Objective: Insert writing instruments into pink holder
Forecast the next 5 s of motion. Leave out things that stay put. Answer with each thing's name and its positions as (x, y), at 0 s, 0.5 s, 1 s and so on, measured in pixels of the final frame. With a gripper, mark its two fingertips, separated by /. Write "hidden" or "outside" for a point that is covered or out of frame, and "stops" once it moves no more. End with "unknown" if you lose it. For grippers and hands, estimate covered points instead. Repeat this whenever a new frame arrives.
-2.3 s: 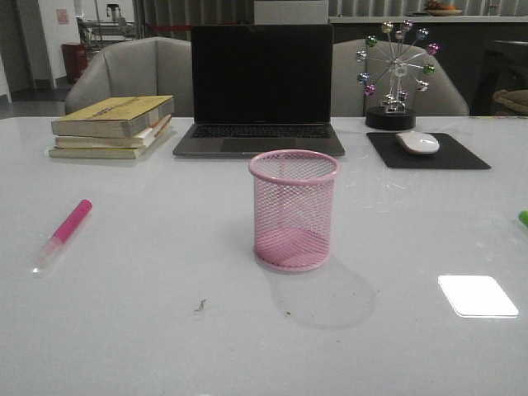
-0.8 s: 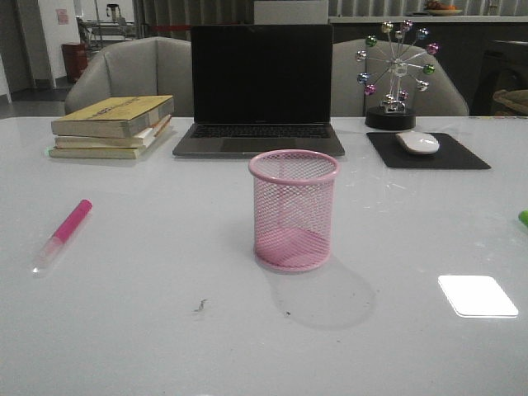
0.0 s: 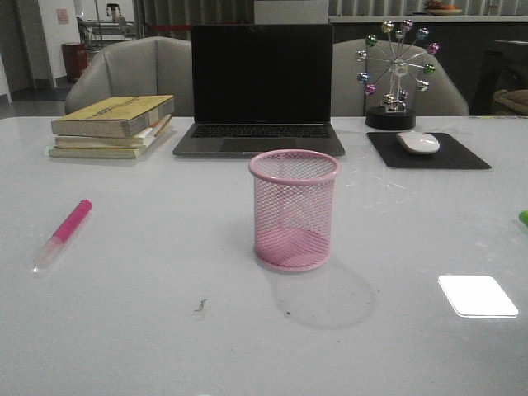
green highlighter pen: (525, 219) (525, 219) (525, 219) (525, 219) (525, 219) (525, 219) (521, 201) (499, 104) (432, 17) (335, 87) (291, 167)
robot's right gripper: outside outside outside outside (510, 201)/outside (505, 221)/outside (519, 222)/outside outside outside outside (266, 102)/(302, 99)

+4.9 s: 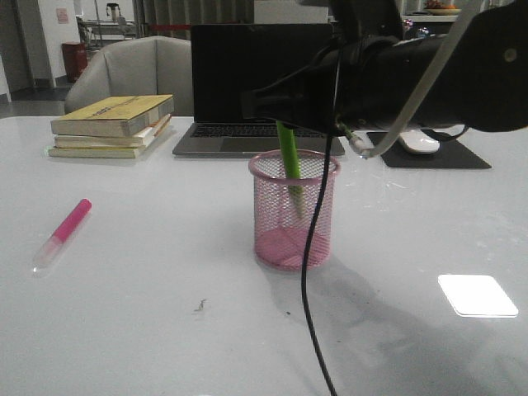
green highlighter pen: (291, 164) (290, 179) (288, 194) stops
pink highlighter pen: (63, 235) (63, 235) (63, 235) (63, 235) (63, 235) (63, 235) (63, 235) (63, 235) (59, 235) (42, 233) (114, 148)
robot's left gripper: outside outside outside outside outside outside (31, 193)/(77, 197) (46, 207)/(89, 212) (49, 217)/(85, 220) (63, 214)/(78, 216) (76, 132)/(90, 134)
robot's right gripper: (270, 104)/(298, 103) outside outside outside outside stops

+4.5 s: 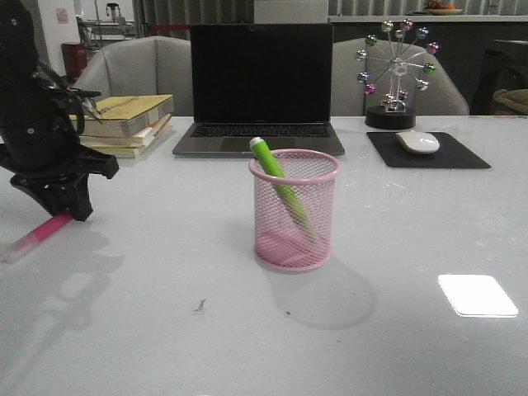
pink highlighter pen: (42, 233) (115, 146) (188, 60) (276, 59) (300, 119) (303, 158) (308, 190) (309, 196) stops
robot's left gripper: (63, 214)/(78, 216) (77, 129)/(91, 131) (162, 4)/(179, 8) (291, 2)/(312, 3) (304, 99)/(322, 104) (295, 106)/(332, 115) (245, 67)/(285, 74) outside outside outside outside

